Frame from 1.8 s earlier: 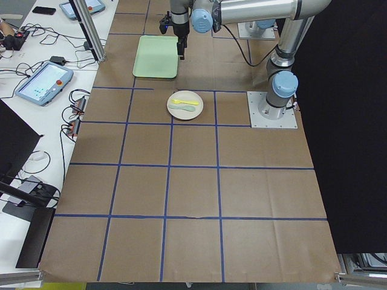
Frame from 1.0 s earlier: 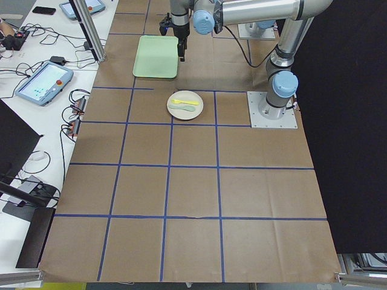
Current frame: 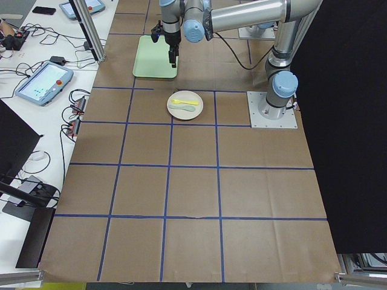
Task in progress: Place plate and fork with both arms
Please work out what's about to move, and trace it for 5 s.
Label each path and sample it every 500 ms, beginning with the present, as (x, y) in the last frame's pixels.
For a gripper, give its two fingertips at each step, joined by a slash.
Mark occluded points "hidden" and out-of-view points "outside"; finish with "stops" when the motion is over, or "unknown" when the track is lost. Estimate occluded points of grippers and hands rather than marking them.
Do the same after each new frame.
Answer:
white round plate: (185, 105) (185, 105) (185, 105) (185, 105) (185, 105) (185, 105) (185, 105) (185, 105) (182, 101) (178, 95) (165, 69)
yellow plastic fork: (184, 102) (184, 102) (184, 102) (184, 102) (184, 102) (184, 102) (184, 102) (184, 102) (182, 98) (177, 92) (164, 66)
pale green spoon: (183, 108) (183, 108) (183, 108) (183, 108) (183, 108) (183, 108) (183, 108) (183, 108) (180, 104) (176, 97) (163, 71)
robot's left gripper: (175, 68)/(177, 57) (171, 78)/(173, 67) (172, 93)/(173, 80) (178, 112)/(177, 98) (183, 122)/(182, 108) (184, 123)/(183, 109) (185, 122)/(184, 113) (185, 121)/(185, 117) (185, 118)/(185, 117) (177, 105)/(177, 104) (162, 76)/(162, 76)

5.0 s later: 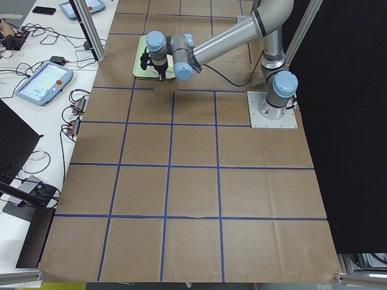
white round plate: (163, 66) (160, 62) (156, 58) (153, 54) stops
yellow plastic fork: (163, 64) (159, 60) (155, 56) (152, 53) stops
pale green spoon: (162, 69) (159, 64) (155, 60) (152, 57) stops
robot's left gripper: (161, 74)/(161, 74) (152, 64)/(152, 64) (153, 65)/(153, 62) (156, 59)/(157, 47) (173, 42)/(175, 31) (189, 31)/(192, 20) (191, 34)/(193, 22) (191, 39)/(193, 27) (190, 43)/(191, 31) stops
robot's right gripper: outside outside outside outside outside (176, 3)/outside (166, 15)/(166, 6) (163, 33)/(162, 23) (155, 44)/(155, 35) (152, 47)/(153, 43) (154, 51)/(154, 47)

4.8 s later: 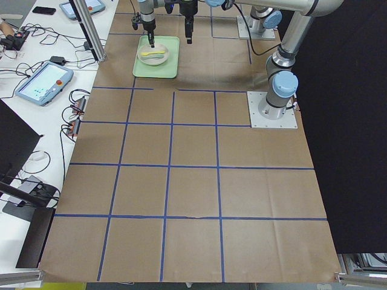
yellow plastic fork: (152, 53) (152, 53) (152, 53) (152, 53) (152, 53) (152, 53) (152, 51) (152, 45) (154, 41) (156, 39) (158, 38)
robot's left gripper: (190, 45)/(191, 34) (191, 45)/(192, 34) (190, 45)/(191, 34) (190, 46)/(191, 35) (191, 46)/(192, 35) (194, 48)/(194, 36) (197, 53)/(196, 41) stops
robot's right gripper: (153, 49)/(154, 45) (155, 53)/(155, 49) (156, 55)/(156, 51) (156, 55)/(156, 51) (156, 54)/(156, 52) (156, 54)/(156, 52) (156, 53)/(156, 51) (157, 46)/(157, 44) (158, 35)/(159, 34) (161, 34)/(161, 32) (160, 39)/(160, 39)

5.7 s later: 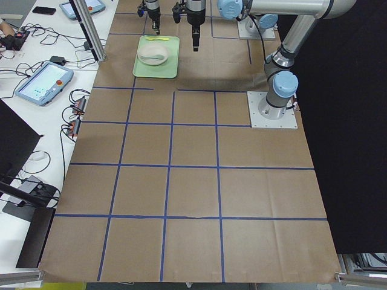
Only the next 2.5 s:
robot's right gripper: (158, 35)/(158, 35) (164, 20)/(164, 17) outside outside outside outside

